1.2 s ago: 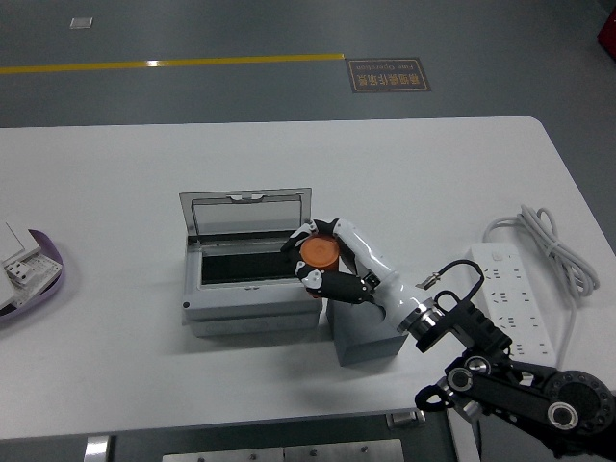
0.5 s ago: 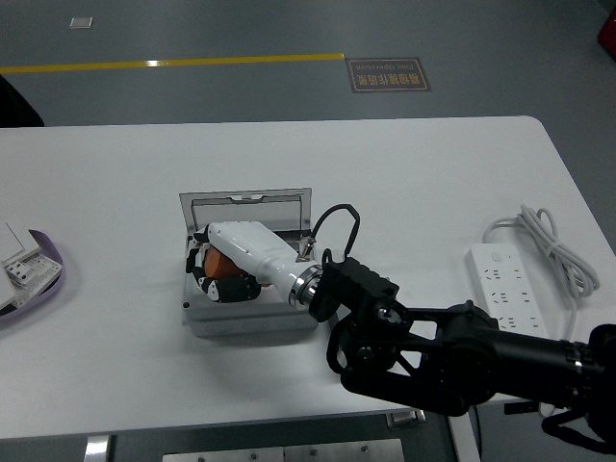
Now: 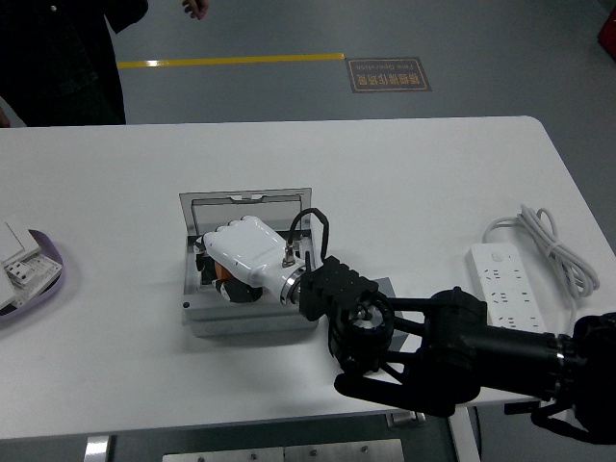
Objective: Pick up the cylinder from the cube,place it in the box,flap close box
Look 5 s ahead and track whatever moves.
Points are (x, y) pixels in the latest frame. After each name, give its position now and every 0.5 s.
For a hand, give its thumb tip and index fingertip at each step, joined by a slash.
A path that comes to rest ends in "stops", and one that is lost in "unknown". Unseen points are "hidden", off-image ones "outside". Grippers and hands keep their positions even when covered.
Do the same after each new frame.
orange cylinder: (241, 269) (243, 272) (254, 273) stops
transparent hinged box lid: (246, 215) (246, 215) (246, 215) (246, 215) (246, 225) (250, 253) (251, 260) stops
white and black robot hand: (218, 284)/(200, 269) (208, 295)/(196, 266) (170, 280)/(167, 215) (209, 210)/(210, 161) (217, 245)/(214, 199) (227, 274)/(225, 232) (299, 214)/(300, 180) (391, 157)/(396, 127) (433, 145)/(442, 118) (453, 146)/(465, 120) (455, 149)/(468, 123)
human hand on the left: (10, 125)/(6, 133) (99, 115)/(94, 120) (199, 169)/(161, 217) (218, 193)/(183, 244) (218, 193)/(184, 241) (196, 184)/(155, 223) (55, 96)/(51, 111) outside outside outside outside
human hand on the right: (193, 10)/(199, 18) (249, 94)/(255, 108) (288, 192)/(325, 234) (283, 187)/(316, 238) (286, 187)/(323, 225) (310, 185)/(347, 218) (204, 112)/(220, 129) outside outside outside outside

